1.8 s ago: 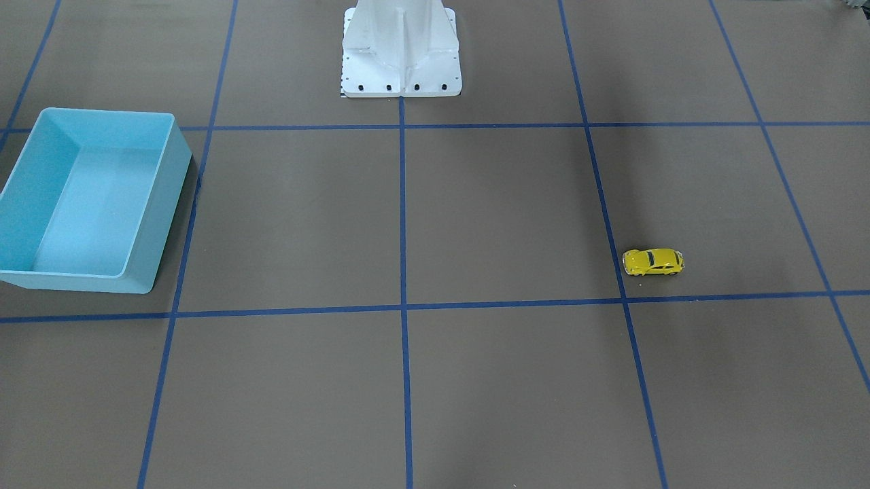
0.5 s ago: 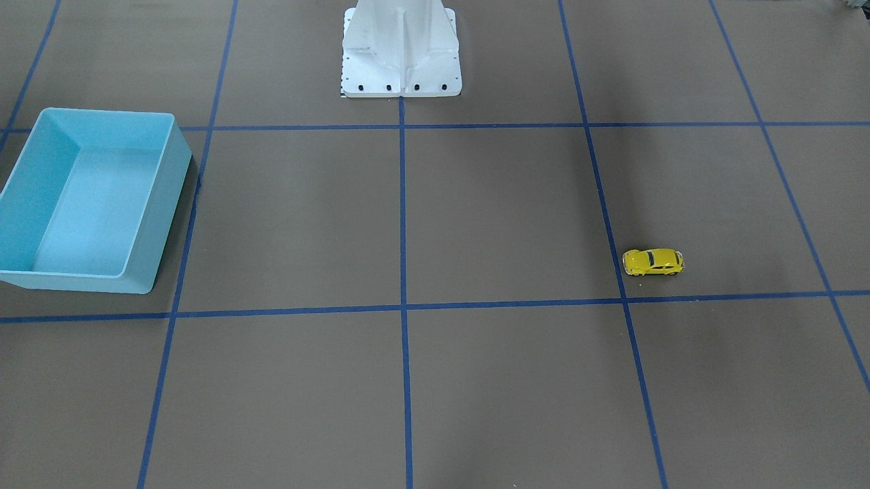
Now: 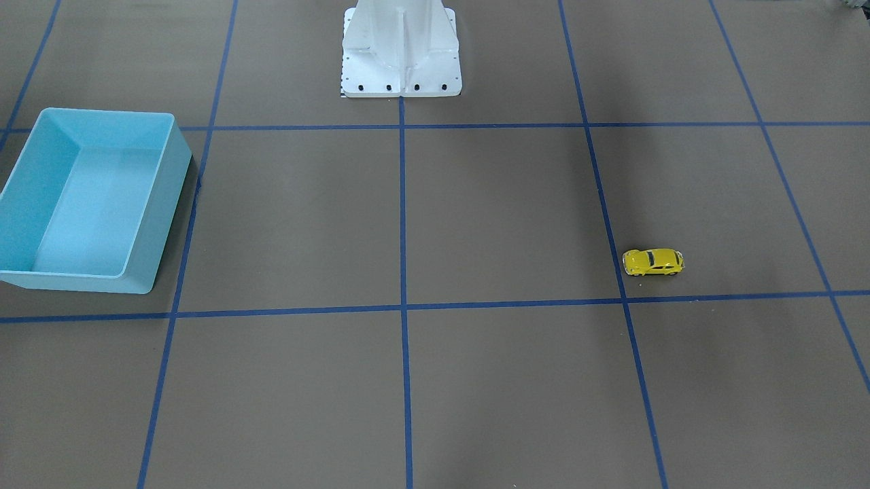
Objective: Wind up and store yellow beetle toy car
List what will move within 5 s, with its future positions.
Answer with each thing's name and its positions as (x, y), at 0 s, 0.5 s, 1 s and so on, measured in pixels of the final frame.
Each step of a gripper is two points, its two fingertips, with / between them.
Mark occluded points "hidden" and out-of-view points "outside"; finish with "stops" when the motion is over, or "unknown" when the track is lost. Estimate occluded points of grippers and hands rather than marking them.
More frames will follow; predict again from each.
robot's left gripper: outside outside/(855, 153) (824, 189)/(771, 168) (765, 204)/(717, 172) (719, 212)/(689, 171) (678, 236)/(659, 193) (664, 273)/(646, 229) (665, 285)/(648, 241) (655, 282)/(640, 240) (649, 279)/(637, 245) (639, 274)/(632, 251)

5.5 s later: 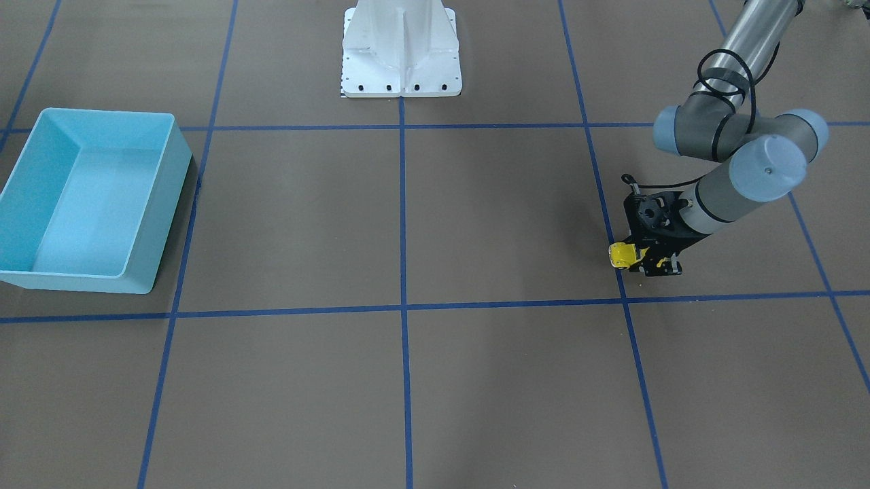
yellow beetle toy car: (639, 255) (644, 255) (649, 254) (665, 254) (689, 253) (713, 253) (736, 253) (759, 253) (737, 248) (714, 244) (691, 239)
robot's left gripper: (630, 269)/(624, 246) (627, 270)/(622, 247) (632, 269)/(628, 246) (651, 265)/(647, 242) (676, 269)/(672, 246) (703, 267)/(698, 244) (726, 264)/(721, 241) (750, 266)/(745, 243) (775, 264)/(770, 242) (794, 264)/(786, 233) (804, 264)/(793, 223)

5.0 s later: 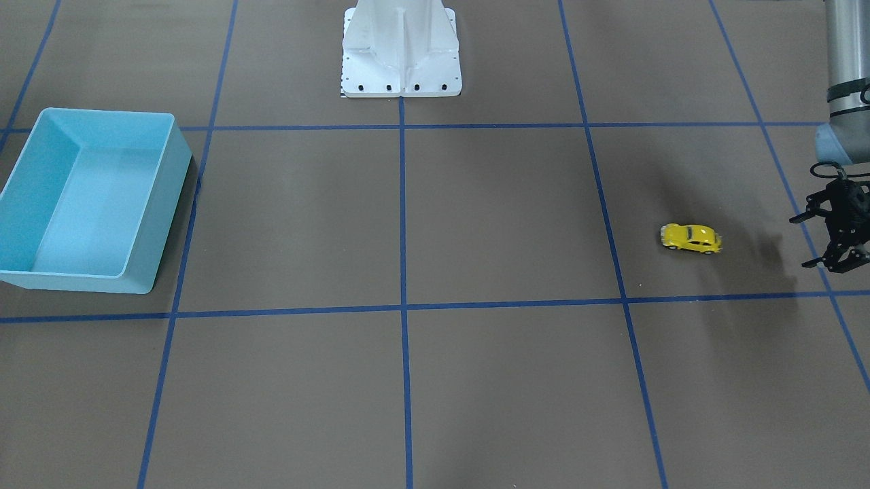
yellow beetle toy car: (691, 239) (578, 224) (465, 208) (385, 197) stops
robot's left gripper: (804, 264)/(793, 223) (806, 265)/(794, 223) (803, 270)/(786, 228) (800, 273)/(770, 231) (803, 270)/(764, 241) (831, 268)/(789, 256) outside/(828, 248) outside/(860, 220) outside outside outside
robot's right gripper: outside outside outside outside outside outside (12, 251)/outside (109, 242)/(47, 269) (237, 201)/(187, 233) (342, 152)/(311, 187) (371, 167)/(347, 202)

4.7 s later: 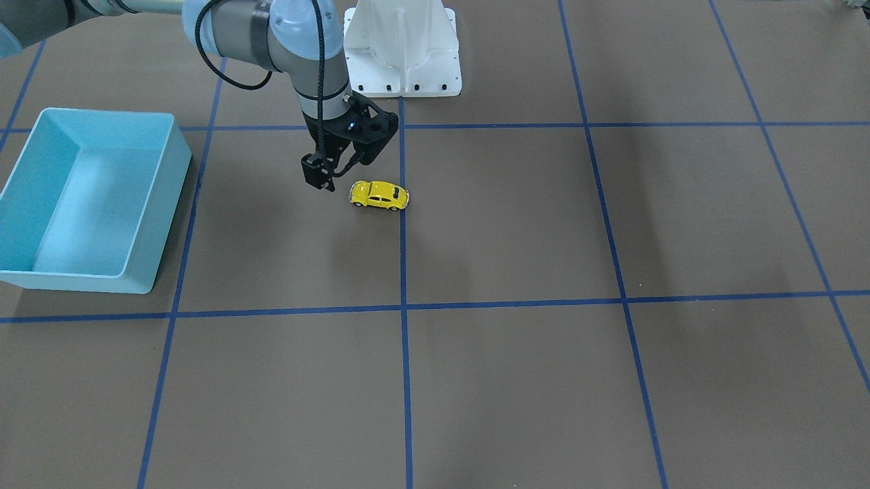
yellow beetle toy car: (379, 196) (382, 195) (384, 194) (385, 193) (351, 180) (309, 168) (211, 162) (113, 157) (90, 170) (98, 192) (109, 201)
robot's left gripper: outside outside outside outside outside outside outside outside outside outside/(859, 189) outside/(857, 190)
robot's right gripper: (358, 152)/(331, 187) (377, 171)/(355, 205) (386, 165)/(366, 198) (388, 170)/(373, 195) (382, 166)/(373, 180) (300, 150)/(287, 164) (167, 119)/(152, 135) (82, 122)/(69, 139) (80, 182)/(69, 199) (84, 192)/(72, 208) (103, 187)/(93, 204)

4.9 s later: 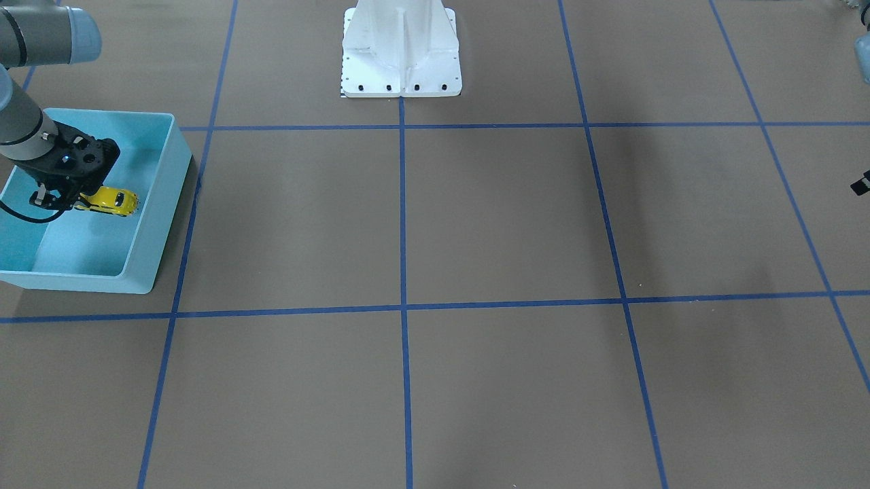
robot's left gripper: outside/(858, 190) outside/(857, 189) outside/(860, 185) outside/(869, 163) stops
robot's right gripper: (99, 187)/(89, 203) (110, 186)/(100, 204) (101, 162)/(77, 204) outside outside outside outside outside outside stops

